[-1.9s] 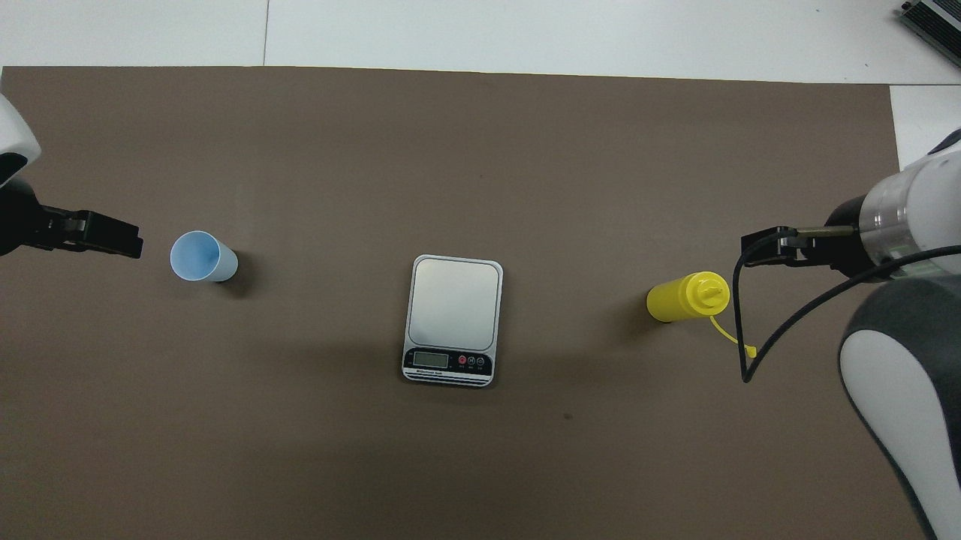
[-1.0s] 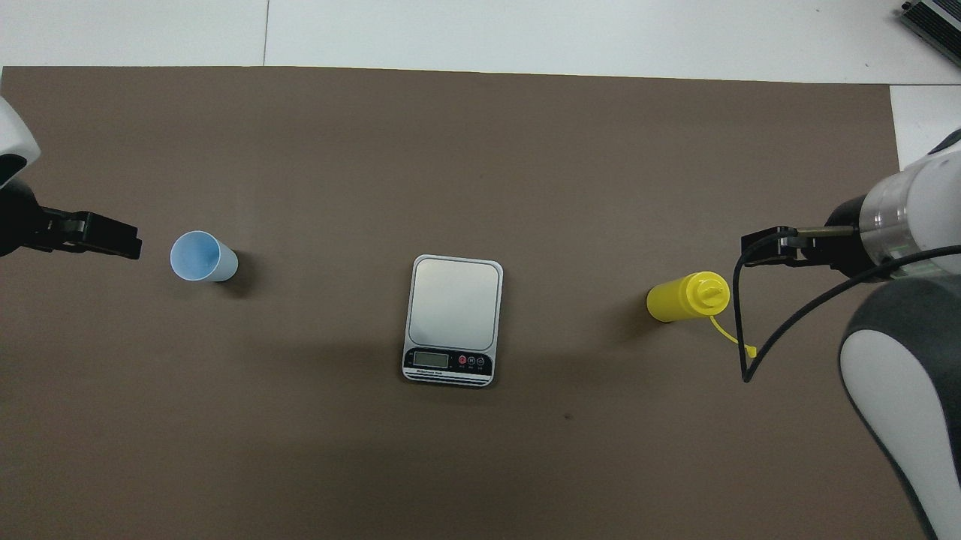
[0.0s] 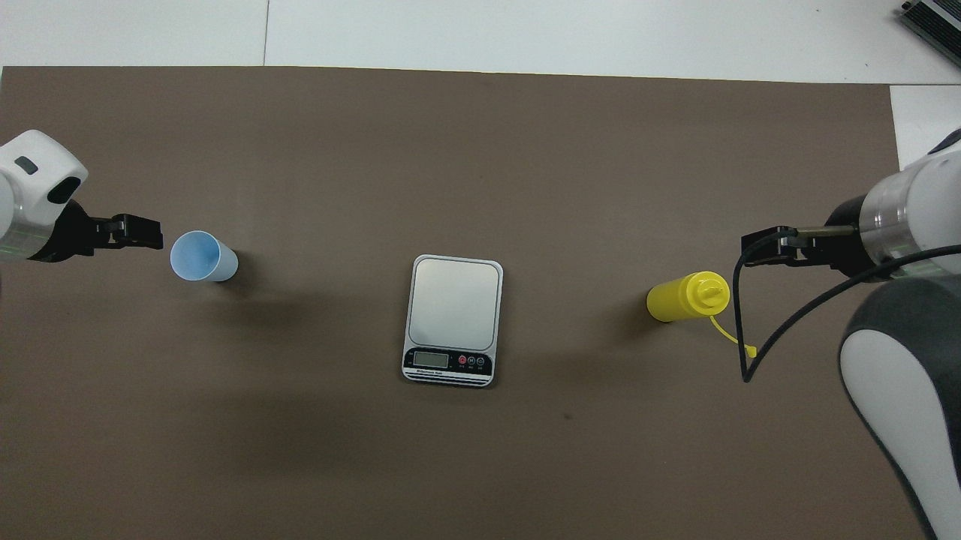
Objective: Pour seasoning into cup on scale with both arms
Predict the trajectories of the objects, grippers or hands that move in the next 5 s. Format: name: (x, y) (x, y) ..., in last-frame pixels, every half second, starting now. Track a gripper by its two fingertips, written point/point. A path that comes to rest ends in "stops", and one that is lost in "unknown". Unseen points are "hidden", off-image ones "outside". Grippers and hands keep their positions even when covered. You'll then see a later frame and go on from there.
blue plastic cup: (203, 256) (203, 256) (203, 256) (199, 254) (185, 231) (254, 229) (378, 261) (445, 297) stops
robot's left gripper: (154, 241)/(88, 248) (183, 253)/(125, 266) (203, 260)/(156, 272) (184, 264)/(181, 264) (156, 238)/(154, 239) (232, 233)/(230, 233) (376, 273)/(373, 273) (425, 296)/(423, 296) (436, 293)/(421, 294) (411, 259)/(352, 267) (303, 239)/(237, 240)

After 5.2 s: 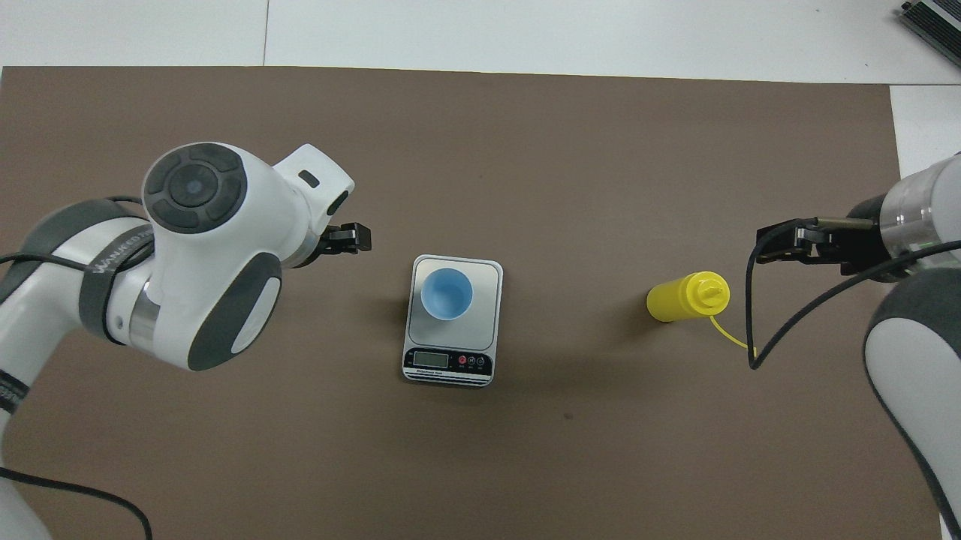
yellow squeeze bottle: (688, 297) (688, 297) (688, 297) (688, 297) (674, 287) (623, 264) (575, 233) (564, 211) (548, 204) (526, 207) (513, 222)
robot's left gripper: (264, 236)/(196, 233) (170, 239)/(94, 234) (121, 243)/(34, 239) (127, 253)/(40, 248) (117, 248)/(34, 247) stops
robot's right gripper: (818, 285)/(756, 245) (775, 293)/(739, 238) (735, 292)/(714, 237) (701, 321)/(682, 267) (658, 306)/(647, 270) (606, 275)/(601, 243) (572, 256)/(565, 222) (553, 233)/(536, 200) (547, 213)/(524, 183) (530, 219)/(502, 193) (518, 234)/(489, 210)

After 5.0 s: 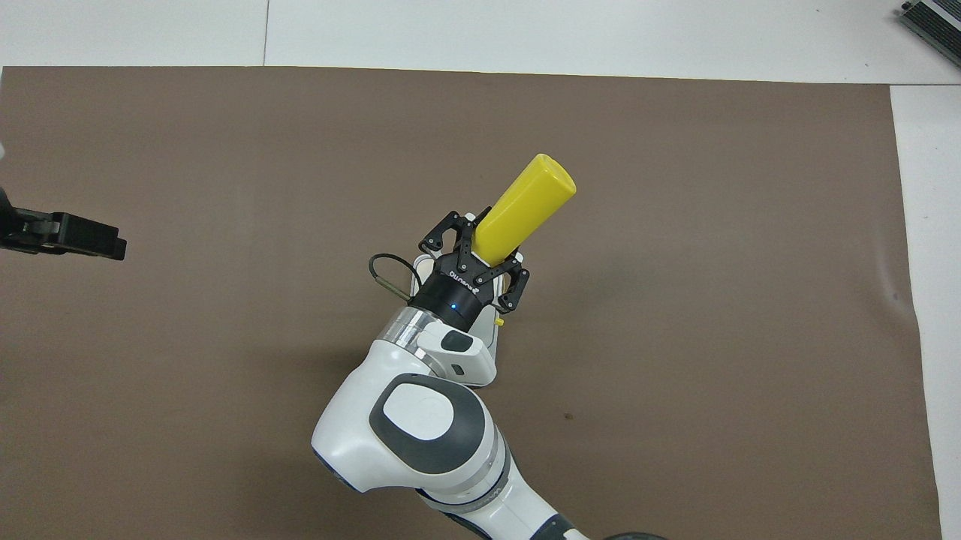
yellow squeeze bottle: (514, 222) (512, 227) (510, 234) (539, 221) (592, 226) (623, 233) (667, 242) (700, 269) (700, 281) stops
robot's left gripper: (116, 250)/(33, 245) (116, 250)/(33, 245) (116, 250)/(33, 245) (116, 250)/(33, 245) (114, 240)/(31, 235) (126, 241)/(45, 234) (118, 243)/(36, 236) (119, 244)/(36, 237) (111, 245)/(28, 240) (101, 259)/(16, 253) (104, 262)/(19, 255)
robot's right gripper: (518, 232)/(489, 208) (518, 238)/(488, 217) (517, 238)/(487, 217) (531, 230)/(507, 203) (578, 251)/(573, 216) (631, 256)/(629, 223) (660, 266)/(657, 233) (688, 287)/(682, 254) (703, 304)/(690, 249) (777, 293)/(752, 235) (793, 289)/(733, 255)

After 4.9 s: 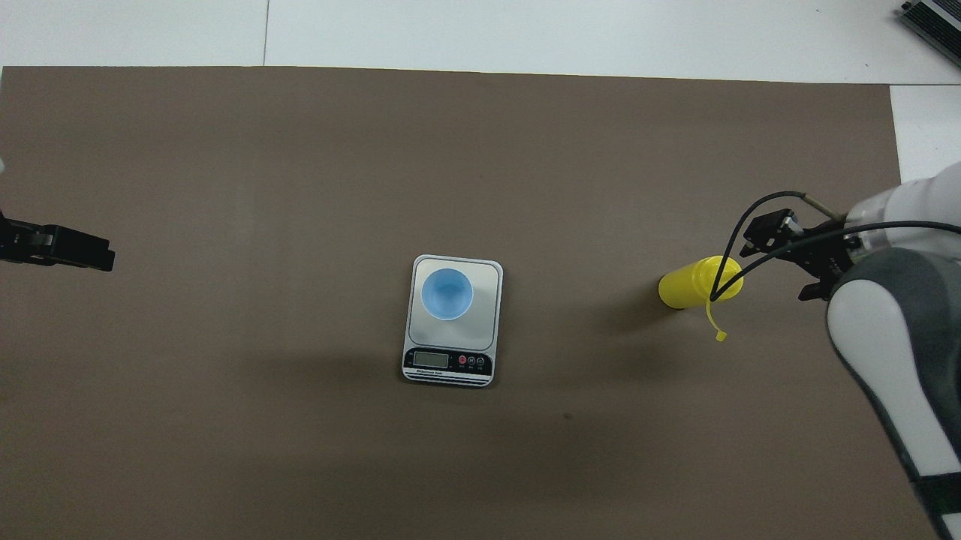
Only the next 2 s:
robot's right gripper: (801, 291)/(747, 251) (766, 270)/(696, 250) (821, 237)/(741, 223) (827, 249)/(748, 238) (824, 255)/(746, 244)

